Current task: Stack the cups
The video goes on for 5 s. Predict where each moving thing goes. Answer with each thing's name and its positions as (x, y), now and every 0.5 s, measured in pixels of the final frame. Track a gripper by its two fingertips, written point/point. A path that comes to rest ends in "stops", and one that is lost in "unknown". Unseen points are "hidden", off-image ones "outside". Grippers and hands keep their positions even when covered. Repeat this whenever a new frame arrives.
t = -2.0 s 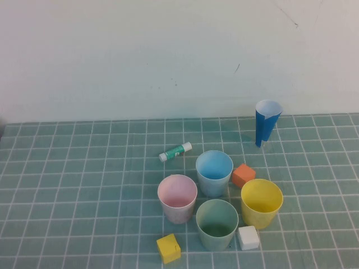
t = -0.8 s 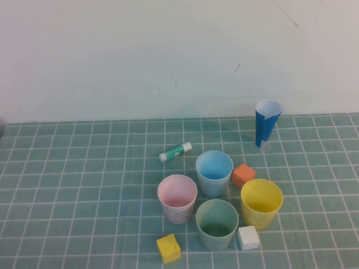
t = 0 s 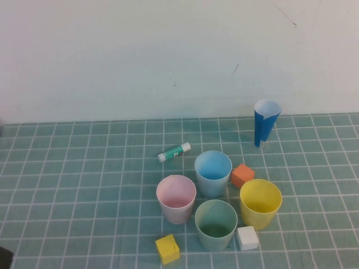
pink cup: (177, 199) (177, 199) (177, 199) (177, 199) (177, 199) (177, 199) (177, 197) (174, 187) (194, 158) (207, 144) (211, 153)
robot's left gripper: outside (17, 215)/(17, 215) (79, 195)/(79, 195) (126, 169)/(127, 170) (139, 185)/(161, 194) (154, 183)/(172, 187) (157, 195)/(168, 198) (160, 178)/(161, 178) (180, 137)/(180, 137) (192, 143)/(193, 143) (187, 141)/(201, 146)

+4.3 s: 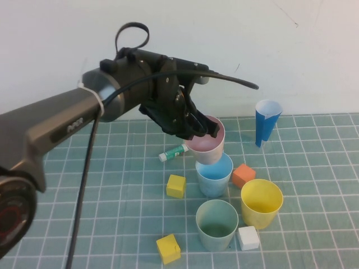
pink cup: (206, 140) (209, 149) (213, 158) (217, 168) stops
yellow cup: (261, 203) (261, 203) (261, 203) (261, 203) (261, 203) (261, 203) (261, 203) (261, 203) (261, 203) (259, 187) (243, 199)
robot's left gripper: (191, 135)/(191, 135) (190, 144)/(199, 147) (184, 113)/(187, 114) (144, 162)/(145, 162) (108, 223)/(108, 223) (105, 227)/(105, 227) (105, 227)/(105, 227) (106, 227)/(106, 227) (106, 226)/(106, 226) (105, 236)/(105, 236) (108, 231)/(108, 231)
robot's right gripper: outside outside outside outside (333, 205)/(333, 205) (286, 192)/(286, 192) (265, 188)/(279, 173) (274, 197)/(290, 187) (267, 205)/(280, 197) (270, 178)/(271, 177) (238, 186)/(238, 185)

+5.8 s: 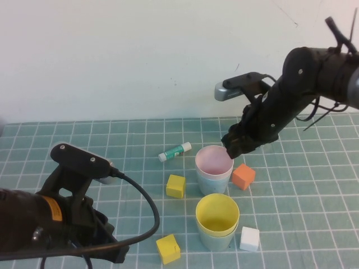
pink cup: (215, 169) (215, 163) (216, 162) (223, 177) (223, 206) (221, 208) (218, 210) stops
light blue cup: (214, 174) (214, 169) (215, 168) (222, 183) (221, 211) (220, 213) stops
robot's left gripper: (108, 232)/(108, 232) (108, 233)/(108, 233) (107, 232)/(107, 232) (108, 230)/(108, 230) (107, 230)/(107, 230) (92, 218)/(92, 218) (29, 235)/(29, 235) outside outside stops
robot's right gripper: (229, 154)/(243, 148) (219, 173)/(231, 169) (228, 142)/(229, 141) (232, 165)/(233, 164) (230, 181)/(234, 177) (221, 145)/(227, 137) (285, 161)/(285, 160) (358, 202)/(358, 202) (358, 196)/(358, 196) outside outside

